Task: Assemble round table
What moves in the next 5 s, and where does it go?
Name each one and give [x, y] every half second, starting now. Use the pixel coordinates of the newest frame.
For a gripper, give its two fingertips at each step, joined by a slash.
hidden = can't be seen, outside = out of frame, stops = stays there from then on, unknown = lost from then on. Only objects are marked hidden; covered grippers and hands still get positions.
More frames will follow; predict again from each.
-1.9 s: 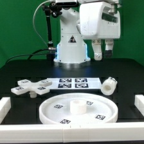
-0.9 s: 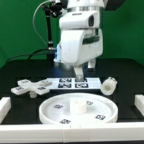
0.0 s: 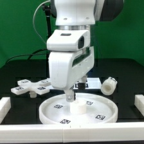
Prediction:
white round tabletop: [79, 110] [79, 110] [79, 110] [79, 110] [81, 110] [88, 110] [98, 110] [101, 110] [102, 111] stops
gripper: [72, 100]/[80, 91] [71, 106]/[80, 96] [73, 112]/[82, 101] [71, 112]/[78, 104] [72, 111]/[77, 104] [82, 112]/[87, 105] [91, 111]/[96, 104] [95, 111]/[100, 104] [93, 113]/[102, 102] [99, 88]/[111, 81] [98, 87]/[114, 80]

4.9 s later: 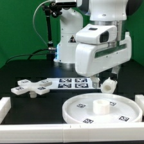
white cylindrical table leg: [109, 86] [109, 86] [109, 86] [109, 86] [109, 86] [109, 86] [109, 86] [109, 86] [109, 86] [109, 86] [108, 81]
gripper: [99, 87]/[113, 80] [94, 84]/[115, 81] [94, 83]/[117, 83] [95, 84]/[116, 86] [92, 86]/[112, 88] [94, 85]/[115, 86] [94, 84]/[115, 86] [95, 86]/[116, 88] [98, 89]/[118, 91] [102, 90]/[115, 91] [101, 85]/[114, 86]

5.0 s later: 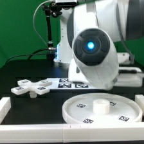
white cylindrical table leg: [108, 81] [105, 72] [105, 71] [105, 71] [104, 75] [103, 78] [102, 81] [102, 82] [101, 82] [101, 84] [101, 85]
gripper: [101, 85]/[114, 86] [98, 74]/[112, 74] [97, 74]/[112, 73] [97, 73]/[112, 71] [92, 72]/[109, 69] [89, 73]/[107, 71] [93, 72]/[111, 70] [94, 73]/[111, 71] [93, 74]/[110, 72] [96, 74]/[113, 72] [94, 76]/[111, 75]

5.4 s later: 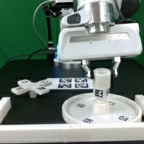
white cylindrical table leg: [102, 87] [102, 89] [103, 89] [104, 89] [106, 89] [106, 89] [106, 89] [105, 89] [104, 89] [102, 89] [102, 89]
gripper: [94, 78]/[111, 77] [94, 81]/[111, 79] [93, 81]/[114, 80] [87, 78]/[114, 77] [88, 71]/[115, 69] [91, 73]/[118, 70] [97, 73]/[123, 67] [97, 78]/[121, 73] [95, 82]/[119, 77] [94, 81]/[109, 78] [94, 81]/[109, 78]

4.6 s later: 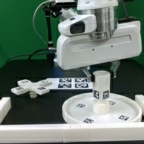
gripper: [94, 81]/[109, 78] [94, 81]/[109, 78] [94, 80]/[111, 79] [95, 79]/[111, 80] [98, 78]/[110, 81] [102, 78]/[109, 82] [105, 78]/[103, 83] [106, 77]/[106, 83] [102, 78]/[111, 83] [95, 79]/[117, 80] [93, 81]/[119, 78]

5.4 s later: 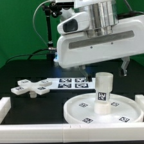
gripper: [92, 81]/[120, 76] [93, 83]/[117, 76] [101, 85]/[114, 76] [101, 87]/[107, 77] [106, 88]/[101, 78] [108, 88]/[97, 79] [105, 87]/[98, 81] [102, 87]/[99, 81] [95, 86]/[101, 80] [93, 86]/[104, 81] [93, 85]/[108, 82]

